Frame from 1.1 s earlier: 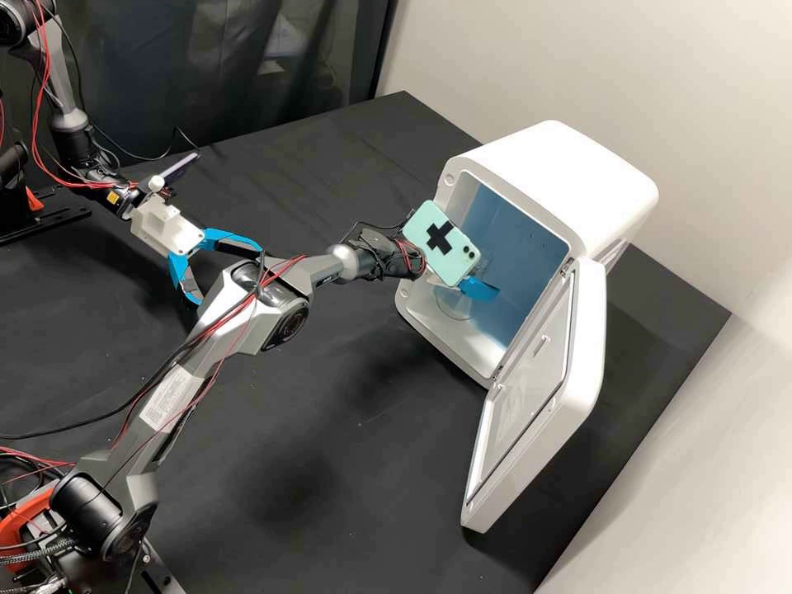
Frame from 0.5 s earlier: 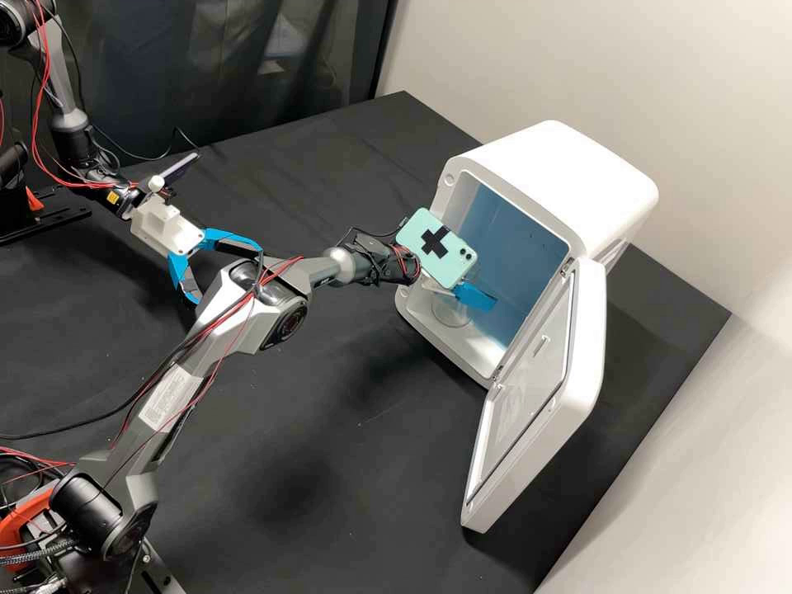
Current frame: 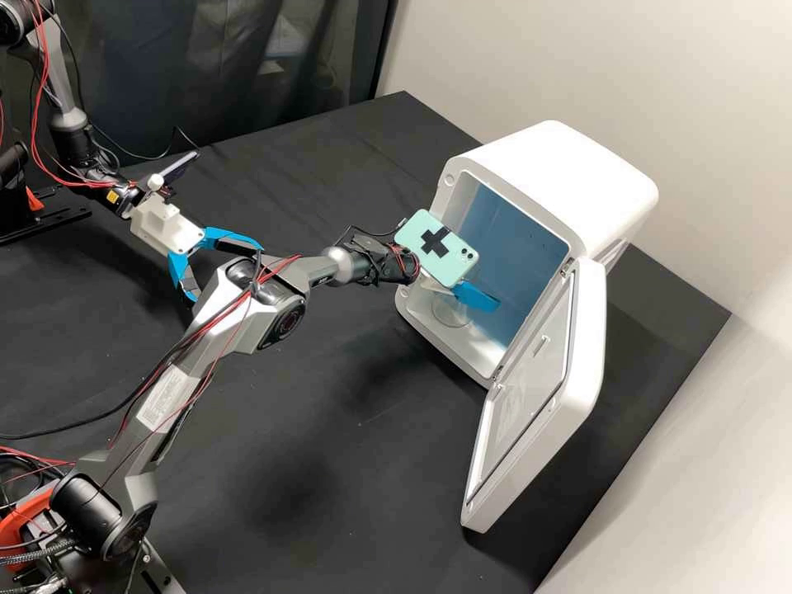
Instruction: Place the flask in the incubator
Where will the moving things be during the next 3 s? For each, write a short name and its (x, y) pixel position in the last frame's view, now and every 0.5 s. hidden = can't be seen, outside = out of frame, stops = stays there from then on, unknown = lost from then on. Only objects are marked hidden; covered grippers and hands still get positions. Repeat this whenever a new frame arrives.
clear glass flask: (458, 297) (458, 299) (461, 302) (465, 307) stops
robot's right gripper: (473, 298) (474, 306) (482, 320) (488, 326) (473, 308) (455, 311) (433, 320)

